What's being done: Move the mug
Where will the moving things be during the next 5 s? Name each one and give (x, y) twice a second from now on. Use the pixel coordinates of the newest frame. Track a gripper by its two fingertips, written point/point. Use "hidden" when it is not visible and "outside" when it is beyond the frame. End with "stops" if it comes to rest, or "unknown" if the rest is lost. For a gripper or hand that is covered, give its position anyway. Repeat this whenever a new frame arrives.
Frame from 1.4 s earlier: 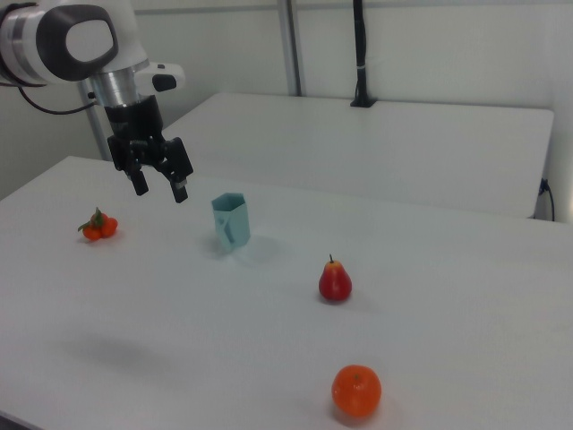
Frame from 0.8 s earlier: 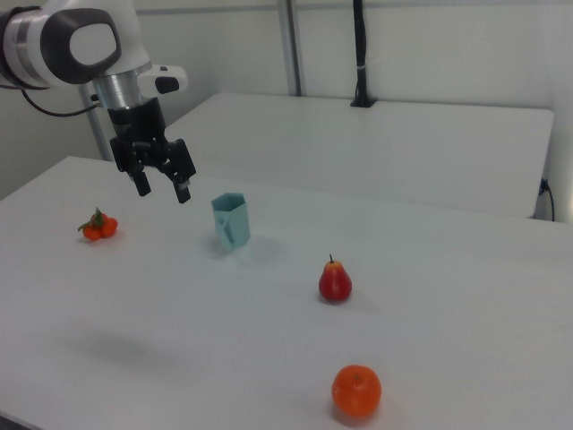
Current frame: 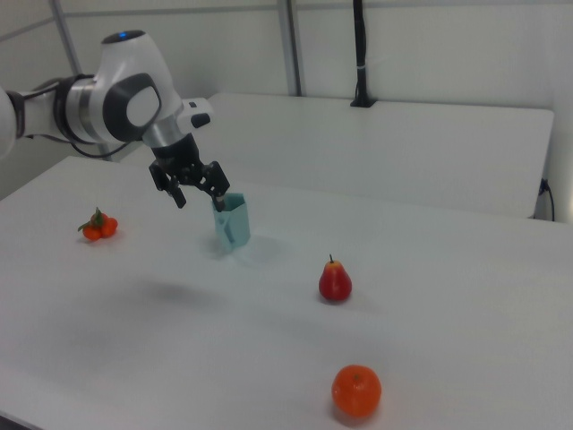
teal hexagonal mug: (231, 221) (231, 221) (231, 221) (229, 222) (219, 225) (208, 228) (199, 238) (195, 264) (191, 282) stops
gripper: (221, 210)/(185, 207) (235, 227)/(200, 225) (241, 242)/(209, 240) (234, 243)/(222, 242) (233, 236)/(224, 235) (214, 220)/(206, 219) (185, 266)/(177, 263) (181, 297)/(174, 294) (182, 307)/(167, 301) (189, 264)/(157, 258) (188, 190)/(153, 186)

